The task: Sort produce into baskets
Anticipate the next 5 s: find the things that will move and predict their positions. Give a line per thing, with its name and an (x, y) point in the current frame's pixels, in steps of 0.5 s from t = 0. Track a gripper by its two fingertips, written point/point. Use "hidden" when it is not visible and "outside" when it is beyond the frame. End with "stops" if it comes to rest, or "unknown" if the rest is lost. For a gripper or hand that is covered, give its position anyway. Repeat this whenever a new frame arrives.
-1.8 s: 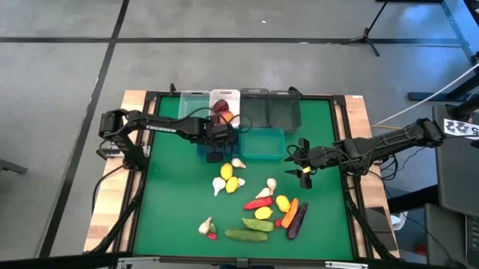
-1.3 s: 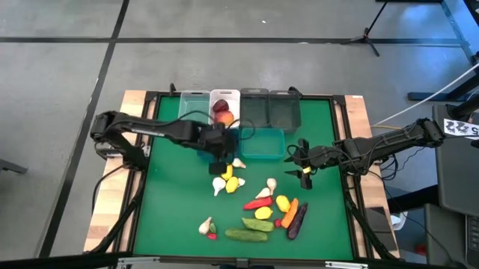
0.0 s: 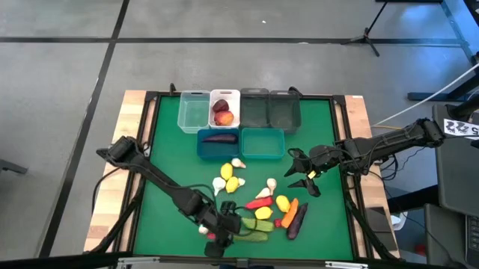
dark green cucumber: (246, 235) (246, 235) (246, 235) (247, 237) (248, 229) (249, 221) (245, 159) (251, 104) (253, 91) (250, 97) (250, 99)
robot's left gripper: (237, 231)/(234, 243) (238, 226)/(236, 237) (234, 231)/(232, 242) (234, 231)/(231, 242) (233, 235)/(232, 241) (233, 223)/(232, 229) (223, 159)/(226, 165) (238, 111)/(243, 114) (250, 102)/(254, 104) (245, 110)/(250, 111) (244, 113)/(248, 114)

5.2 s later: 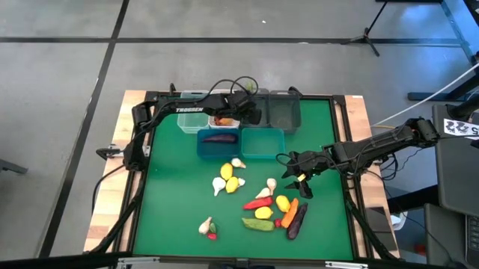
dark green cucumber: (250, 99) (251, 100) hidden (251, 112) stops
light green cucumber: (258, 224) (258, 224) (258, 224) (258, 224) (258, 224) (258, 224) (259, 225) (262, 225) (265, 223) (265, 218) (264, 207)
robot's left gripper: (244, 113)/(249, 114) (244, 113)/(250, 115) (249, 119)/(257, 125) (250, 180)/(248, 193) (255, 204)/(251, 218) (255, 220)/(251, 234) (252, 218)/(249, 232) (250, 221)/(248, 231) (250, 222)/(250, 225) (249, 219)/(249, 220) (249, 209)/(249, 210)

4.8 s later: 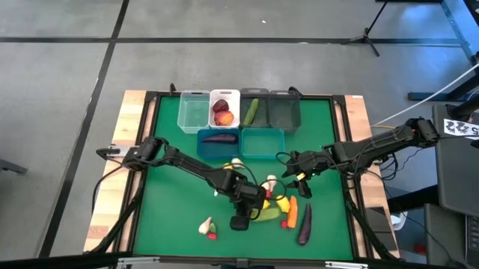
light green cucumber: (265, 214) (263, 195) (259, 155) (256, 115) (256, 98) (257, 102) (258, 114) stops
robot's left gripper: (250, 215)/(249, 216) (246, 197)/(246, 198) (247, 163)/(247, 163) (248, 119)/(248, 120) (246, 106)/(246, 107) (250, 108)/(251, 109) (247, 111)/(251, 116) (246, 117)/(249, 124) (245, 152)/(246, 161) (222, 175)/(223, 184) (217, 176)/(217, 185)
robot's right gripper: (284, 187)/(282, 178) (289, 183)/(287, 173) (292, 171)/(292, 161) stops

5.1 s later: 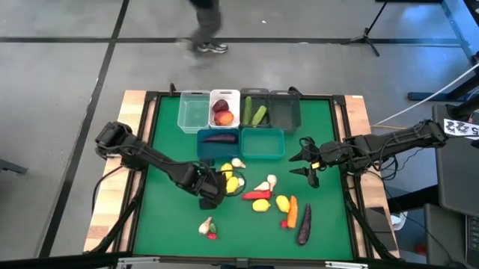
white garlic bulb: hidden hidden hidden (219, 185) (219, 185) (219, 185) (221, 185) (222, 173) (204, 120) (196, 107) hidden
robot's left gripper: (217, 179)/(217, 187) (219, 176)/(219, 184) (224, 164)/(224, 174) (215, 170)/(216, 182) (218, 174)/(219, 187) (219, 179)/(219, 191) (220, 181)/(220, 190) (220, 167)/(222, 176) (199, 117)/(206, 123) (191, 104)/(198, 108) (191, 108)/(198, 111)
robot's right gripper: (290, 171)/(290, 161) (290, 171)/(289, 160) (299, 171)/(297, 160) (305, 166)/(304, 155) stops

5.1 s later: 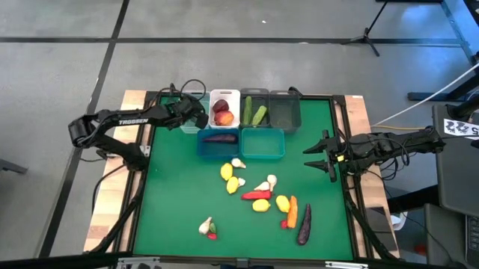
pinkish garlic bulb: (204, 226) (204, 226) (204, 226) (204, 226) (204, 226) (204, 226) (204, 226) (205, 226) (205, 221) (206, 209) (204, 155)
robot's left gripper: (190, 107)/(197, 111) (191, 109)/(201, 115) (218, 140)/(220, 152) (210, 194)/(209, 207) (206, 213)/(206, 227) (207, 222)/(207, 236) (206, 222)/(206, 236) (205, 222)/(206, 235) (205, 222)/(206, 232) (206, 212)/(208, 221) (205, 155)/(210, 162)

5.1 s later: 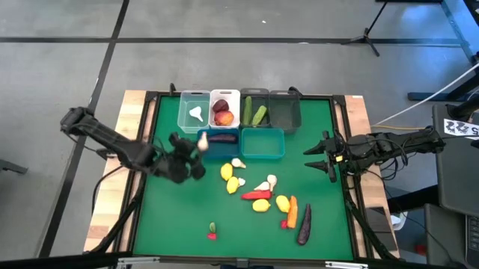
pinkish garlic bulb: (203, 143) hidden hidden hidden (189, 122) stops
robot's left gripper: (202, 141)/(208, 148) (193, 115)/(200, 120) (189, 115)/(195, 120) (195, 120)/(203, 128) (222, 153)/(222, 166) (234, 175)/(233, 188) (240, 178)/(240, 192) (236, 179)/(241, 192) (233, 180)/(239, 191) stops

